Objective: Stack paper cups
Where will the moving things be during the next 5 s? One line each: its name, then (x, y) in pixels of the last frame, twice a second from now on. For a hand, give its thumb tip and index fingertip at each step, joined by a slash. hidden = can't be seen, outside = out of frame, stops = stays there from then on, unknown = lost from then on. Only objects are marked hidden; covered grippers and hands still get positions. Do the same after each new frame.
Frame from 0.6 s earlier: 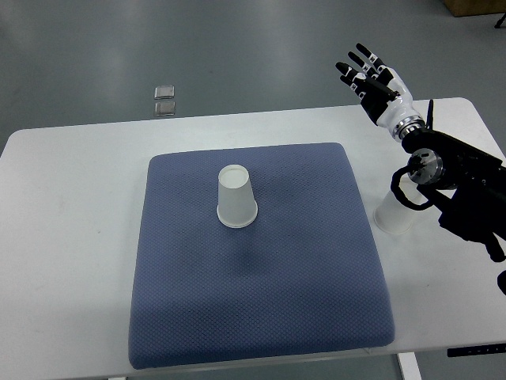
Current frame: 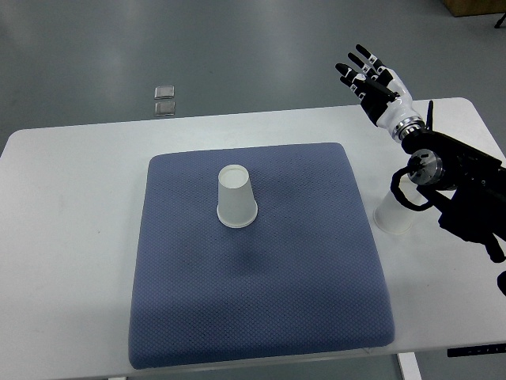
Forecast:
black and white robot hand: (338, 66)/(358, 46) (347, 57)/(368, 35) (351, 46)/(372, 20) (345, 42)/(364, 6) (343, 80)/(347, 33) (373, 142)/(348, 97) (406, 177)/(369, 139) (419, 193)/(377, 158) (418, 207)/(374, 174) (418, 214)/(374, 182) (416, 215)/(373, 183)

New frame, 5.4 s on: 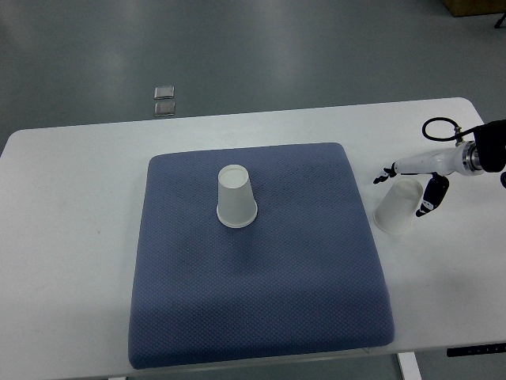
white paper cup: (398, 206) (394, 206) (392, 198) (381, 148) (313, 126) (280, 133) (259, 145) (238, 157) (233, 162) (236, 188) (236, 195)
black and white robot hand: (417, 215)/(374, 183) (404, 218)/(375, 197) (399, 209)/(374, 193) (388, 159)/(363, 143) (322, 136)/(292, 124) (289, 143)/(257, 133) (267, 154)/(236, 145) (246, 165)/(215, 157) (241, 171)/(210, 162) (249, 176)/(199, 155) (261, 150)/(212, 117)

